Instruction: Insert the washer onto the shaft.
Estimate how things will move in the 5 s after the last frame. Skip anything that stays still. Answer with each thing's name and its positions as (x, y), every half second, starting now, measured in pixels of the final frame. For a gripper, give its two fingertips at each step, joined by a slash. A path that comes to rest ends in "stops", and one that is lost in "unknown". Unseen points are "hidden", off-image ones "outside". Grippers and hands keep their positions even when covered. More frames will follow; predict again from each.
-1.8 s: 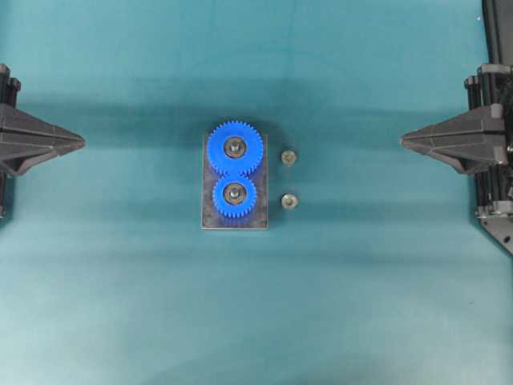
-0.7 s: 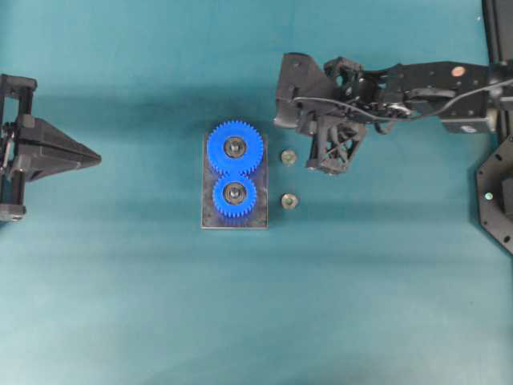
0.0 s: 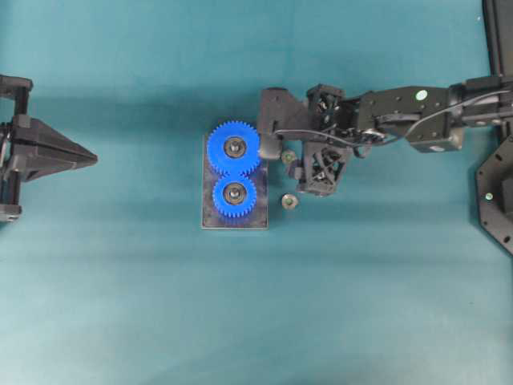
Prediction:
small metal washer: (289, 157) (289, 156) (289, 155) (270, 152) (239, 146) (234, 146) stops
robot's right gripper: (288, 175)/(292, 138) (285, 178)/(289, 146) (287, 170)/(290, 155) (272, 151)/(275, 135) (238, 142)/(240, 125) (234, 153)/(235, 136) (232, 154)/(234, 137) (233, 154)/(234, 137) (231, 155)/(232, 138) (230, 166)/(233, 128) (260, 170)/(262, 129)

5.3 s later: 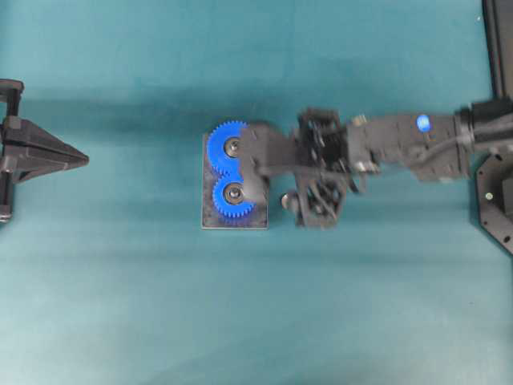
robot's right gripper: (290, 203)/(291, 165) (286, 221)/(288, 185) (286, 220)/(288, 190) (288, 213)/(289, 197) (274, 185)/(275, 168) (238, 189)/(239, 170) (232, 196)/(233, 178) (230, 201)/(230, 183) stops

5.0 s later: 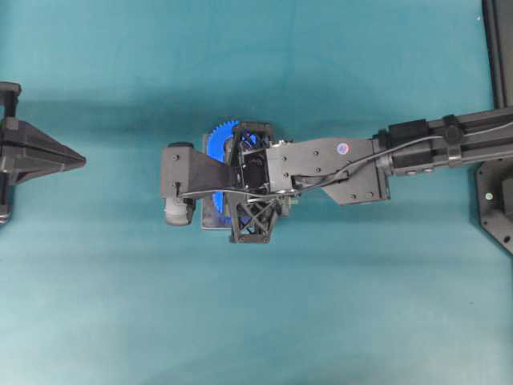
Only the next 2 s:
robot's left gripper: (78, 156)/(78, 158) (78, 156)/(78, 158) (78, 156)/(78, 158) (78, 155)/(78, 157) (65, 151)/(65, 154)
robot's right gripper: (232, 203)/(232, 185) (235, 210)/(236, 174) (239, 202)/(240, 165) (261, 185)/(261, 146) (286, 172)/(288, 150)

